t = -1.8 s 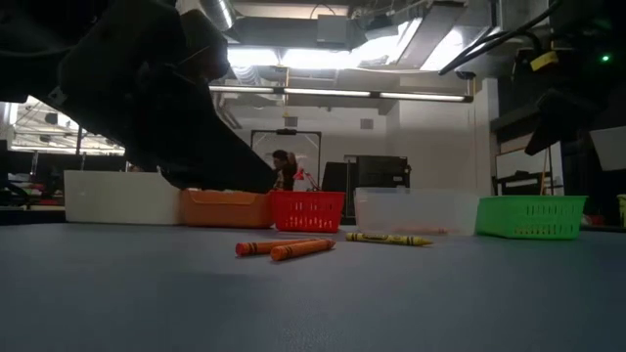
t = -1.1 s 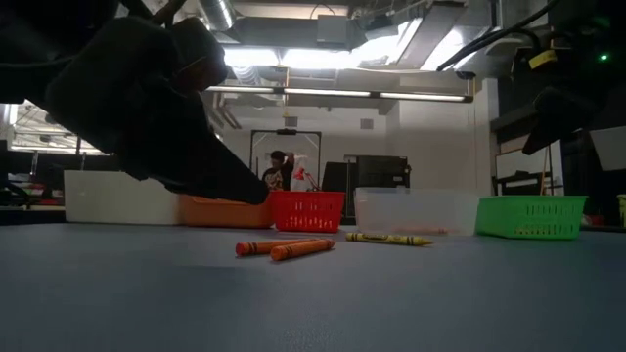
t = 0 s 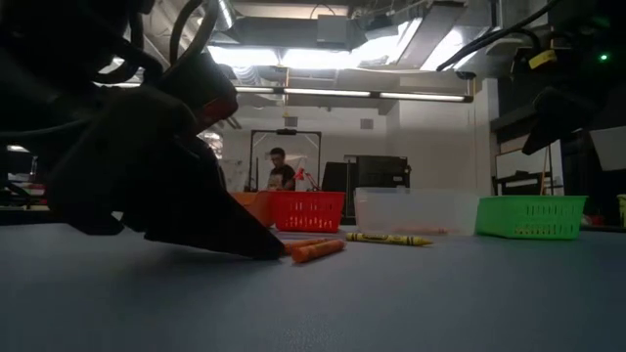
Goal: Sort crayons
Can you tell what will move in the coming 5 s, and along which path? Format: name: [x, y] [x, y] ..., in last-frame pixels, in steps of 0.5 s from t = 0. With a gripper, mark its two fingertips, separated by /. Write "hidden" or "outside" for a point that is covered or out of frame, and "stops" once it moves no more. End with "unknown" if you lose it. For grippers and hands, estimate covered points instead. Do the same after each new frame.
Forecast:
red-orange crayon: [295, 246] [311, 248] [320, 241] [323, 236] stops
orange crayon: [318, 250] [345, 253] [456, 273] [552, 287] hidden hidden [623, 308] [620, 308] [503, 230] [426, 191] [353, 166]
robot's left gripper: [272, 256]/[275, 259] [273, 254]/[274, 255] [279, 242]/[280, 242] [292, 235]/[293, 235] [296, 234]/[296, 234] stops
robot's right gripper: [527, 154]/[532, 149] [516, 151]/[522, 148] [494, 142]/[497, 144] [512, 112]/[489, 129] outside/[585, 168] outside outside outside [523, 244]/[517, 243] [449, 198]/[445, 197] [382, 160]/[380, 159]

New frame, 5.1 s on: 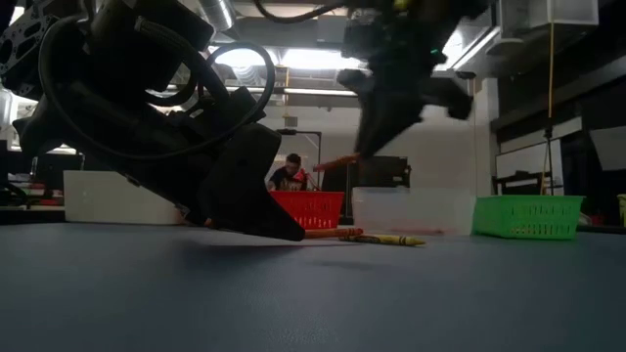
red-orange crayon: [323, 234] [323, 234] [323, 234] [323, 234] [323, 234] [323, 234] [323, 233] [324, 232] [327, 229] [372, 165] [450, 65]
orange crayon: [338, 162] [281, 117] hidden hidden hidden hidden hidden hidden hidden hidden hidden
robot's left gripper: [297, 232]/[297, 232] [297, 232]/[297, 232] [297, 232]/[298, 232] [297, 232]/[298, 232] [297, 232]/[298, 232] [297, 232]/[298, 232] [297, 232]/[298, 232] [298, 231]/[299, 231] [300, 229]/[300, 229] [336, 168]/[336, 168] [428, 68]/[428, 67]
robot's right gripper: [366, 158]/[364, 157] [292, 119]/[291, 119] [256, 136]/[256, 135] [260, 165]/[260, 164] [257, 167]/[259, 162] [257, 170]/[260, 164] [283, 164]/[286, 157] [353, 127]/[351, 123] [426, 83]/[420, 86] [485, 115]/[479, 121] [485, 97]/[475, 106]

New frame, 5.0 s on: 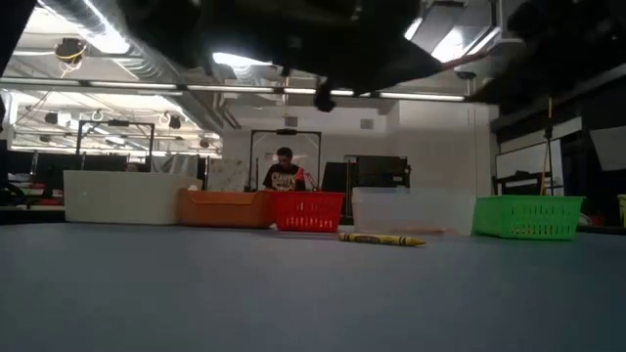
red-orange crayon: [450, 65] [445, 80] [428, 94] hidden hidden hidden hidden hidden hidden hidden hidden
robot's left gripper: [428, 68]/[428, 67] [432, 87]/[432, 86] [418, 100]/[419, 99] [434, 92]/[435, 91] [499, 109]/[500, 108] [502, 142]/[510, 138] [501, 146]/[515, 139] [527, 135]/[542, 128] [477, 131]/[487, 126] [432, 169]/[438, 167] [428, 171]/[433, 170]
robot's right gripper: [485, 97]/[475, 106] [489, 32]/[479, 42] [496, 95]/[490, 99] [520, 98]/[507, 103] [532, 28]/[512, 41] [531, 29]/[512, 42] [531, 30]/[512, 43] [534, 28]/[514, 41] [529, 66]/[514, 75] [530, 80]/[517, 87] [518, 81]/[505, 89]

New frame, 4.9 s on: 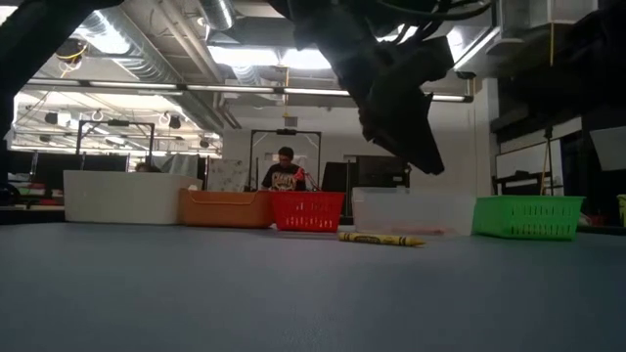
yellow crayon: [381, 240] [381, 240] [382, 240] [387, 239] [399, 239] [400, 239] [398, 238] [395, 238] [390, 213] [341, 154] [268, 131]
robot's left gripper: [431, 169]/[437, 167] [391, 191]/[392, 190] [352, 231]/[349, 233] [361, 230]/[359, 231] [384, 214]/[384, 215] [370, 235]/[371, 237] [367, 240]/[366, 241] [368, 240]/[368, 240] [369, 226]/[369, 226] [327, 151]/[327, 151] [245, 121]/[245, 121]

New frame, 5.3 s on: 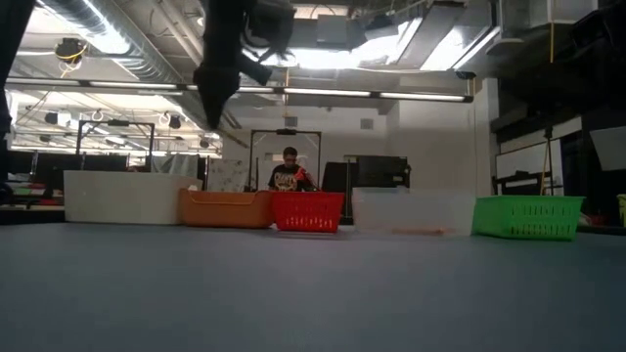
yellow crayon: [227, 135] [196, 142] hidden hidden hidden hidden hidden hidden hidden hidden hidden
robot's left gripper: [215, 127]/[215, 127] [179, 130]/[179, 131] [158, 144]/[158, 144] [149, 158]/[150, 160] [163, 163]/[164, 166] [172, 167]/[172, 167] [255, 103]/[255, 103] [226, 77]/[226, 77] [188, 77]/[188, 77] [174, 91]/[174, 91] [165, 54]/[165, 54]

